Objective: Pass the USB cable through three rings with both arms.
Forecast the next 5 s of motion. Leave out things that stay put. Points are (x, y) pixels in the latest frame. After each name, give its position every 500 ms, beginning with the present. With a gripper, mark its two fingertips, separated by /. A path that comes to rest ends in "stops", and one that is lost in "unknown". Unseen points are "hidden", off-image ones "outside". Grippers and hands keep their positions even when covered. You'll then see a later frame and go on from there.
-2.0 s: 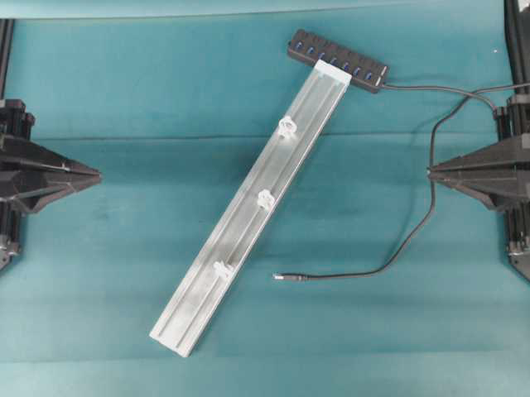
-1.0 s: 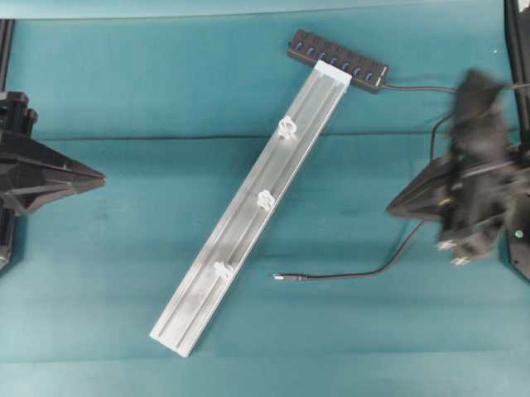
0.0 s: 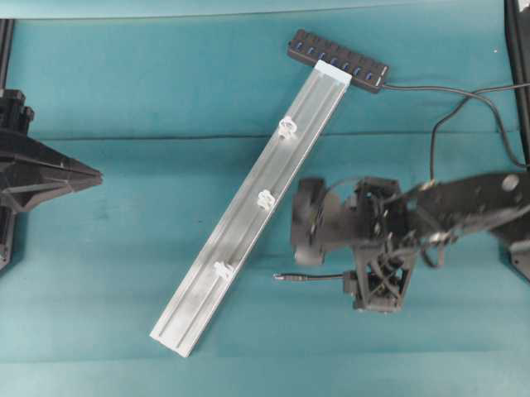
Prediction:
black USB cable: (432, 182) (432, 182) (432, 182) (435, 181) (437, 181) (438, 178) (437, 165) (440, 133) (442, 95) (440, 74) (434, 69)
robot's left gripper: (93, 174)/(93, 174) (92, 172)/(92, 172) (93, 173)/(93, 173) (94, 170)/(94, 170) (93, 169)/(93, 169) (93, 169)/(93, 169) (93, 168)/(93, 168) (94, 168)/(94, 168) (93, 175)/(93, 175) (93, 162)/(93, 162) (94, 161)/(94, 161)
robot's right gripper: (346, 288)/(347, 234) (330, 292)/(329, 245) (327, 297)/(327, 252) (327, 298)/(329, 260) (329, 291)/(329, 273) (332, 280)/(333, 272) (336, 264)/(334, 256) (362, 204)/(358, 196) (370, 133)/(365, 126) (383, 52)/(378, 44) (356, 48)/(351, 42)

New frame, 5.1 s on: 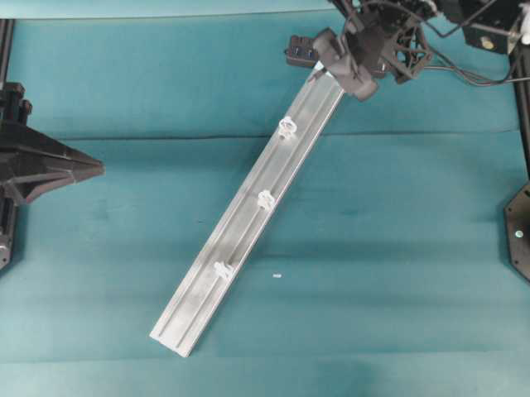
black USB cable: (432, 69) (430, 69) (428, 69) (427, 69) (426, 69) (426, 69) (425, 69) (423, 69) (420, 70) (416, 70) (412, 71)
robot's left gripper: (96, 163)/(96, 163) (98, 167)/(98, 167) (106, 168)/(106, 168) (108, 166)/(108, 166) (108, 166)/(108, 166) (110, 163)/(110, 163) (116, 165)/(116, 165) (116, 166)/(116, 166) (118, 166)/(118, 166) (139, 175)/(139, 175) (166, 162)/(166, 162)
robot's right gripper: (354, 51)/(349, 44) (351, 61)/(345, 55) (344, 73)/(339, 67) (335, 80)/(330, 75) (336, 80)/(331, 75) (335, 80)/(330, 74) (336, 82)/(331, 77) (330, 91)/(325, 85) (324, 104)/(319, 98) (317, 107)/(312, 101) (311, 111)/(306, 105)

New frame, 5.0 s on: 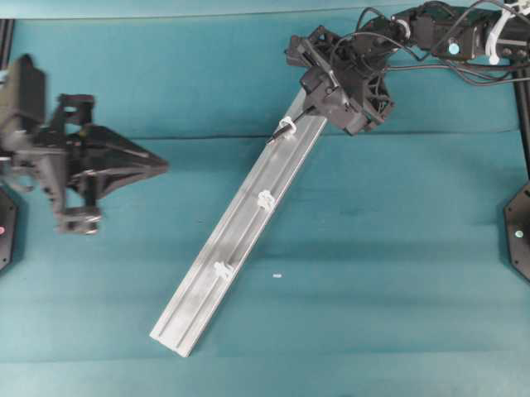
robot's left gripper: (166, 162)/(166, 162) (210, 114)/(229, 158) (251, 124)/(272, 162) (275, 118)/(297, 154) (273, 124)/(293, 155) (282, 137)/(284, 141) (280, 138)/(282, 142) (280, 138)/(282, 142) (279, 139)/(281, 144) (275, 138)/(278, 143) (267, 149)/(270, 154)
robot's right gripper: (311, 111)/(306, 105) (310, 110)/(305, 105) (309, 111)/(304, 105) (308, 114)/(302, 108) (307, 114)/(302, 108) (307, 115)/(302, 109) (307, 116)/(302, 110) (308, 118)/(302, 111) (310, 123)/(284, 82) (313, 147)/(287, 104) (299, 147)/(273, 104)

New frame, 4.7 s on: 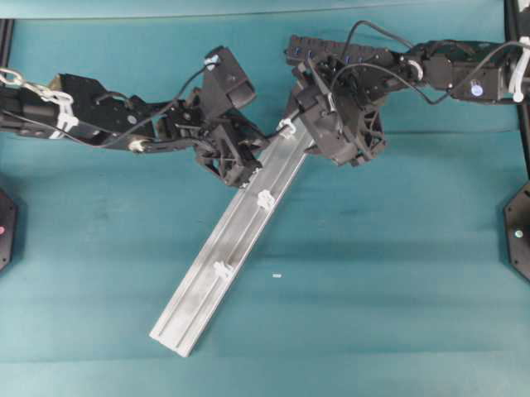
robot's left gripper: (270, 138)/(273, 142) (267, 162)/(270, 166) (266, 162)/(268, 166) (265, 158)/(268, 162) (265, 158)/(268, 162) (266, 158)/(268, 162) (263, 153)/(272, 167) (233, 149)/(253, 188) (187, 153)/(201, 196) (181, 155)/(194, 198) (179, 156)/(192, 199)
robot's right gripper: (310, 150)/(284, 107) (296, 154)/(269, 113) (296, 155)/(268, 119) (296, 164)/(266, 132) (289, 157)/(268, 137) (283, 145)/(277, 139) (282, 143)/(276, 138) (287, 144)/(280, 138) (294, 148)/(287, 143) (304, 154)/(297, 149) (299, 157)/(293, 151)

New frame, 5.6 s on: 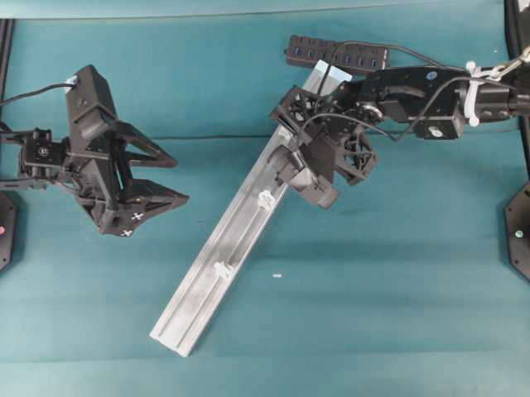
black USB cable: (399, 78) (397, 79) (394, 79) (391, 81) (387, 82) (387, 83) (387, 83) (387, 83) (387, 83) (386, 83) (384, 86)
robot's left gripper: (176, 158)/(190, 201) (176, 158)/(190, 201) (176, 158)/(190, 201) (176, 158)/(190, 200) (177, 159)/(191, 201) (198, 174)/(213, 213) (234, 186)/(252, 221) (253, 190)/(271, 219) (260, 201)/(263, 205) (260, 201)/(263, 206) (255, 208)/(258, 213)
robot's right gripper: (302, 161)/(296, 156) (298, 166)/(291, 161) (290, 172)/(283, 167) (286, 181)/(280, 176) (279, 187)/(272, 181) (278, 189)/(272, 183) (278, 189)/(272, 183) (277, 188)/(271, 183) (277, 188)/(271, 183) (279, 190)/(268, 179) (283, 194)/(247, 159)

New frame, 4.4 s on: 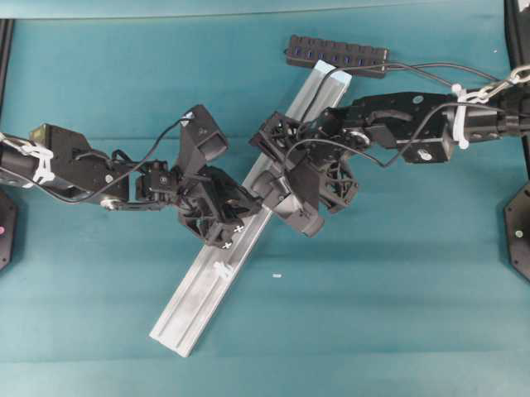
black USB cable: (387, 83) (385, 86) (382, 88) (381, 90) (378, 93) (374, 97) stops
robot's left gripper: (260, 201)/(263, 206) (257, 206)/(259, 211) (249, 218)/(251, 222) (245, 218)/(248, 222) (245, 224)/(248, 228) (241, 232)/(244, 236) (241, 232)/(244, 236) (241, 232)/(244, 236) (241, 232)/(244, 236) (226, 216)/(244, 247) (191, 211)/(205, 243)
robot's right gripper: (277, 188)/(270, 182) (286, 196)/(249, 161) (285, 199)/(247, 164) (284, 206)/(250, 167) (285, 238)/(249, 199) (271, 238)/(237, 202) (271, 235)/(240, 201) (256, 219)/(249, 212) (257, 219)/(251, 213) (258, 217)/(252, 212) (258, 223)/(253, 217)

